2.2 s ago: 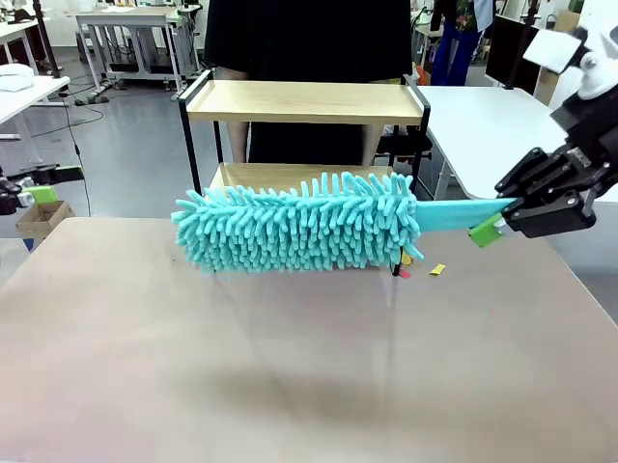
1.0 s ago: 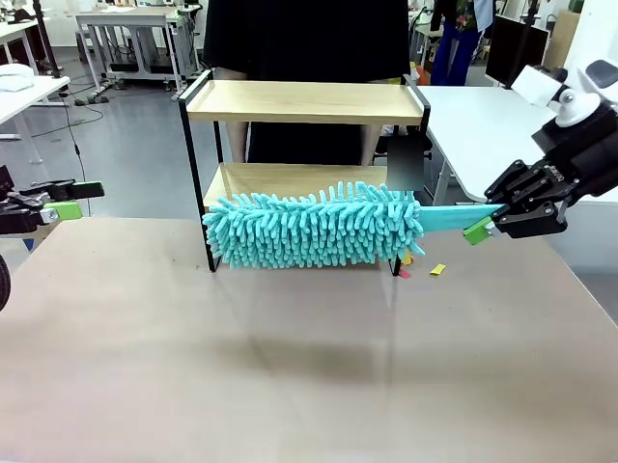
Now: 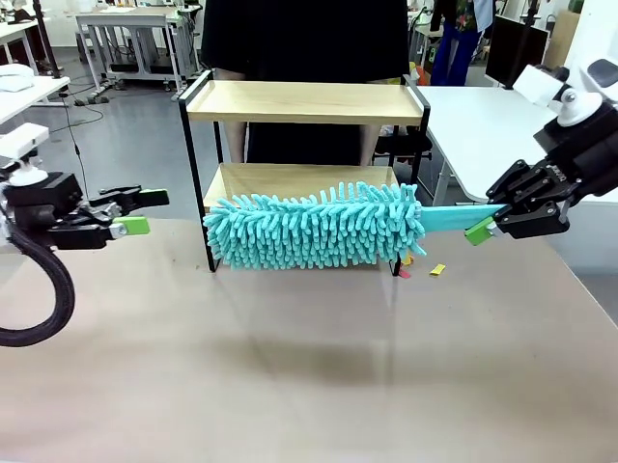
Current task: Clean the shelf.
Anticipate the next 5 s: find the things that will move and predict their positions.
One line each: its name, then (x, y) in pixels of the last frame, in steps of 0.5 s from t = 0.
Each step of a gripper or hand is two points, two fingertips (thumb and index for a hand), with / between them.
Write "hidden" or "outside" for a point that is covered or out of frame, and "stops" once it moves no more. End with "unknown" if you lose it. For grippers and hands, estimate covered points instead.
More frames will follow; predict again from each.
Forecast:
turquoise microfiber duster: (354, 225) (354, 225) (354, 225) (355, 224) (355, 226) (353, 226) (351, 226) (349, 223) (346, 218) (344, 212) (279, 112)
robot's left gripper: (149, 224)/(168, 196) (195, 235)/(210, 205) (241, 250)/(248, 218) (270, 248)/(274, 225) (276, 240)/(277, 230) (275, 239)/(277, 233) (271, 237)/(272, 232) (271, 239)/(272, 233) (271, 239)/(273, 233) (270, 238)/(271, 233) (213, 138)/(213, 133)
robot's right gripper: (466, 233)/(467, 238) (466, 233)/(467, 238) (466, 233)/(467, 238) (466, 232)/(468, 238) (467, 232)/(468, 237) (466, 233)/(468, 238) (465, 220)/(473, 246) (484, 175)/(496, 205) (568, 84)/(567, 92) (603, 84)/(596, 83) (602, 83)/(595, 82)

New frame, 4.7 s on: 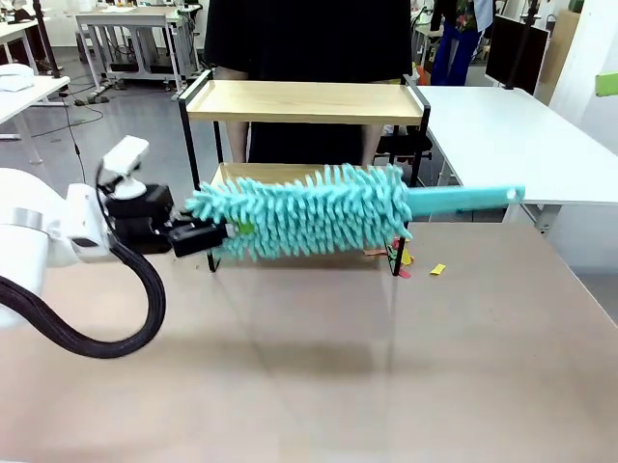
turquoise microfiber duster: (343, 210) (237, 46) (165, 63) (93, 80) (61, 94) (57, 106) (53, 118) (56, 117) (55, 117) (56, 119) (57, 127)
human hand: outside outside outside outside outside outside outside (99, 69)/(123, 107) (106, 84)/(121, 107) (105, 86)/(122, 109) (106, 89)/(122, 111)
robot's left gripper: (258, 220)/(260, 214) (166, 72)/(165, 68) outside (4, 64)/outside (27, 128)/(18, 126) (29, 131)/(20, 130) (28, 132)/(19, 130) (29, 132)/(19, 130) (29, 132)/(20, 130) (40, 137)/(4, 130) (35, 118)/outside

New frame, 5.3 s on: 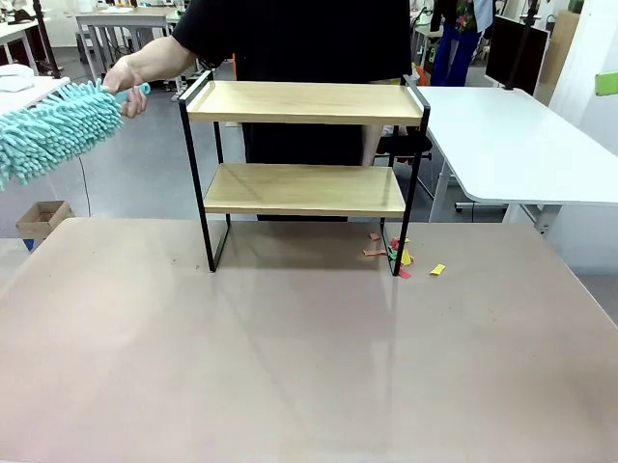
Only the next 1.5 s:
turquoise microfiber duster: (57, 132) (58, 136) (50, 137) (37, 150)
human hand: (106, 91)/(122, 113) (106, 93)/(122, 115) (96, 96)/(112, 119) (71, 125)/(82, 138)

